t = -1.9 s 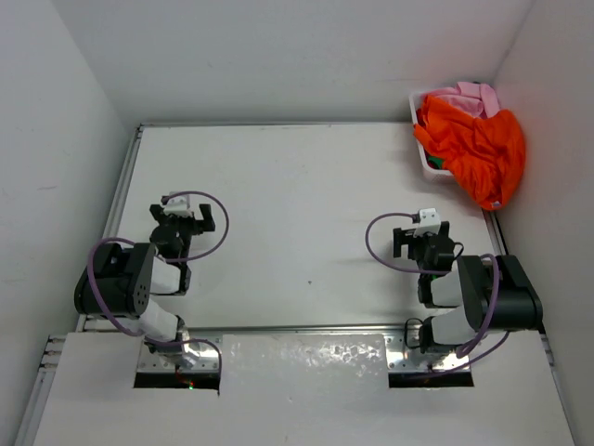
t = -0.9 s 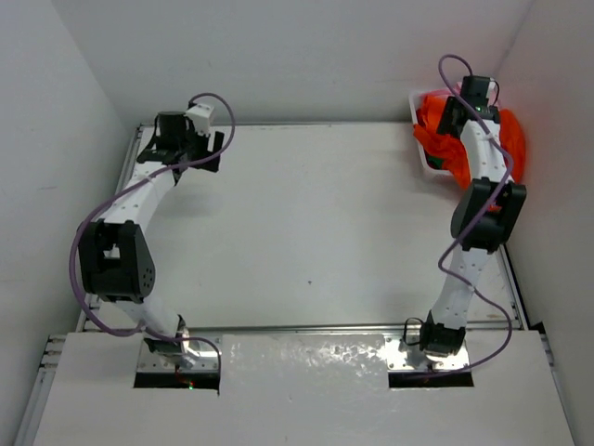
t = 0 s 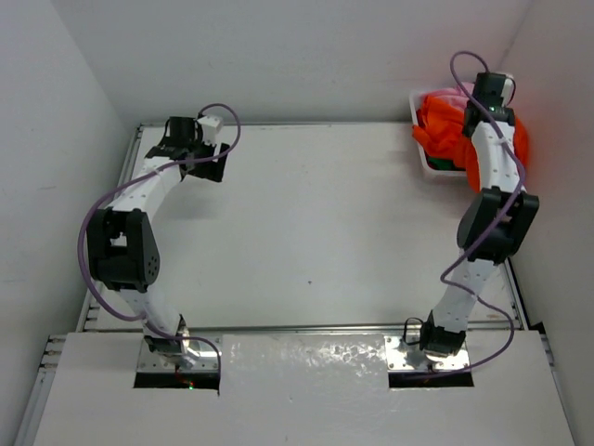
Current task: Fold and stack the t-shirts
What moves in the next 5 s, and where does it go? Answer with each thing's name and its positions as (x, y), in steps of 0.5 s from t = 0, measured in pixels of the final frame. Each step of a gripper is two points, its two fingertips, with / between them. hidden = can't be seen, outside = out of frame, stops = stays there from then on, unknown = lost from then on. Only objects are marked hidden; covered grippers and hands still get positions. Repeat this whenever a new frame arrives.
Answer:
orange t-shirt: (471, 144) (434, 116) (286, 200) (283, 230) (285, 251) (285, 251) (285, 251) (285, 245) (286, 239) (286, 232) (282, 118)
robot's left gripper: (198, 167)/(221, 174) (194, 152)/(219, 160) (160, 133)/(190, 140) (197, 204)/(213, 221) (204, 239)/(213, 257) (201, 261)/(207, 271) (208, 242)/(216, 259) (210, 255)/(218, 272) (213, 261)/(213, 261) (203, 194)/(203, 194) (165, 60)/(165, 60)
robot's right gripper: (481, 134)/(481, 134) (432, 38)/(432, 38) (317, 80)/(317, 80) (331, 180)/(331, 180) (332, 190)/(332, 190) (332, 190)/(332, 190) (334, 193)/(334, 193) (336, 192)/(336, 192) (336, 192)/(336, 192) (337, 157)/(337, 157) (385, 26)/(385, 26)

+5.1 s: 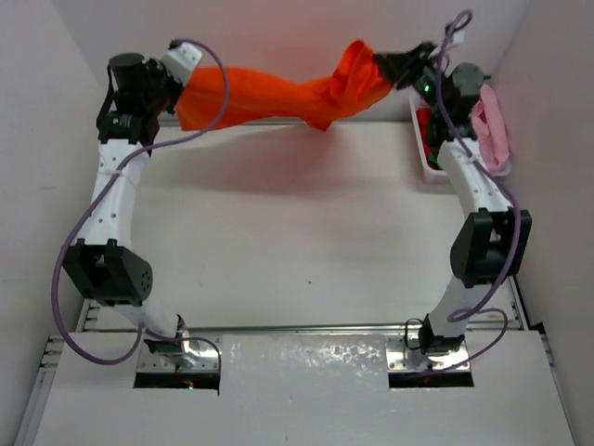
orange t-shirt: (281, 95) (283, 195) (285, 204) (285, 206) (284, 206) (281, 207) (278, 207) stops
robot's left gripper: (172, 84)/(172, 84) (181, 244)/(184, 251) (176, 197)/(183, 201) (197, 196)/(204, 198) (199, 204)/(201, 205) (198, 200)/(198, 200) (188, 192)/(188, 192) (193, 238)/(197, 243) (195, 236)/(200, 239) (201, 242)/(201, 242) (194, 235)/(201, 238)
robot's right gripper: (376, 55)/(376, 55) (343, 239)/(349, 238) (368, 233)/(378, 236) (356, 262)/(370, 267) (343, 264)/(360, 269) (345, 258)/(345, 258) (366, 216)/(366, 216) (364, 226)/(364, 226) stops

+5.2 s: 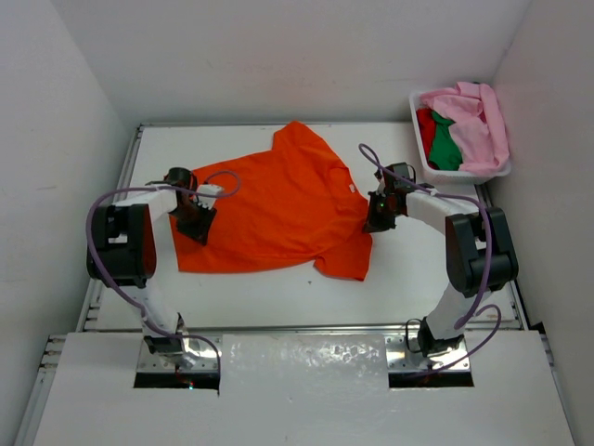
orange t-shirt: (277, 207) (277, 207) (277, 208) (277, 208) (277, 208) (275, 207) (273, 158) (288, 122) (296, 157) (283, 205) (283, 196)
robot's left gripper: (199, 240)/(204, 243) (201, 242)/(201, 242) (200, 240)/(203, 242) (201, 253)/(201, 253) (201, 247)/(201, 247) (201, 246)/(201, 246) (198, 128)/(198, 128) (188, 57)/(188, 57) (193, 194)/(193, 194) (189, 252)/(189, 252) (189, 228)/(189, 228)
robot's right gripper: (364, 230)/(364, 230) (365, 231)/(365, 231) (366, 232)/(366, 232) (360, 232)/(375, 234) (355, 261)/(376, 261) (353, 262)/(353, 262) (336, 146)/(336, 146) (380, 50)/(380, 50) (363, 235)/(363, 235) (360, 259)/(360, 259) (357, 217)/(357, 217)

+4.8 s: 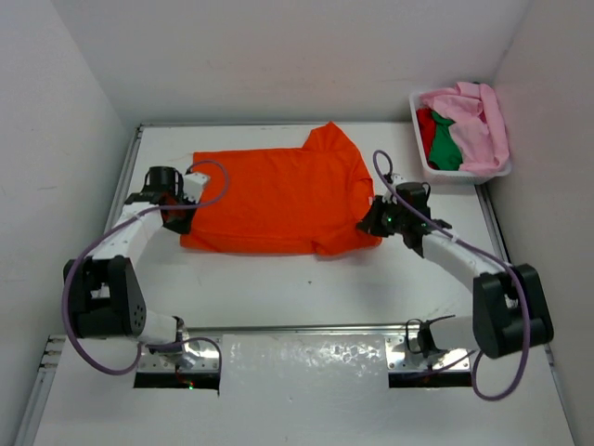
orange t-shirt: (283, 197) (283, 195) (283, 193) (282, 191) (282, 190) (282, 190) (282, 190) (281, 190) (284, 225) (281, 237) (280, 240)
robot's left gripper: (188, 229)/(188, 229) (189, 228)/(189, 228) (190, 220)/(190, 220) (188, 215)/(188, 215) (188, 211)/(188, 211) (165, 196)/(186, 198) (171, 225)/(192, 227) (189, 230)/(189, 230) (180, 263)/(180, 263) (159, 265)/(176, 271) (170, 189)/(189, 191)
robot's right gripper: (357, 225)/(357, 225) (356, 206)/(356, 206) (355, 204)/(355, 204) (357, 204)/(357, 204) (357, 202)/(357, 202) (364, 195)/(377, 195) (362, 213)/(384, 215) (372, 226)/(373, 226) (380, 271)/(380, 271) (381, 264)/(398, 267) (353, 162)/(368, 162)

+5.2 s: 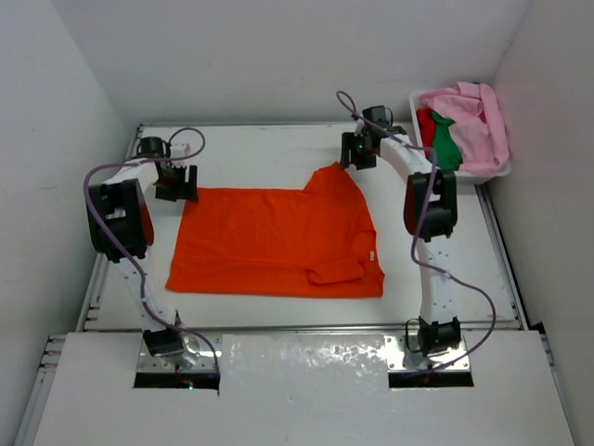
orange t-shirt: (280, 240) (280, 240) (280, 240) (279, 247) (278, 259) stops
robot's left gripper: (178, 199)/(196, 200) (182, 189)/(199, 190) (194, 191)/(197, 192) (191, 201)/(191, 201) (185, 246)/(185, 246) (177, 242)/(179, 243) (176, 250)/(184, 257) (288, 212)/(295, 225) (323, 239)/(328, 252) (325, 249)/(325, 250) (325, 241)/(325, 241)
robot's right gripper: (343, 167)/(357, 167) (331, 169)/(340, 168) (333, 175)/(333, 175) (342, 190)/(342, 190) (353, 243)/(353, 243) (352, 245)/(352, 245) (352, 246)/(352, 246) (350, 251)/(350, 251) (347, 251)/(347, 251) (347, 251)/(347, 251) (353, 249)/(353, 249)

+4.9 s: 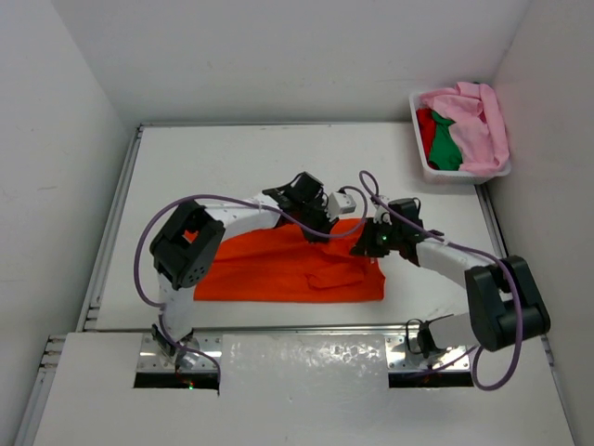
orange t-shirt: (278, 263) (278, 263) (278, 263) (278, 263) (278, 263) (278, 263) (278, 263) (278, 247) (280, 223) stops
robot's left gripper: (326, 240)/(326, 240) (323, 249)/(323, 249) (322, 254)/(322, 254) (314, 263)/(314, 272) (306, 250)/(306, 259) (268, 226)/(273, 234) (186, 207)/(200, 213) (174, 236)/(187, 240) (174, 210)/(187, 214) (177, 225)/(190, 229) (186, 228)/(196, 234)
robot's right gripper: (351, 251)/(351, 251) (353, 258)/(353, 258) (351, 261)/(352, 261) (347, 267)/(353, 266) (344, 252)/(345, 251) (359, 263)/(359, 263) (366, 226)/(375, 226) (360, 218)/(363, 218) (330, 153)/(340, 154) (356, 145)/(365, 145) (370, 196)/(370, 196)

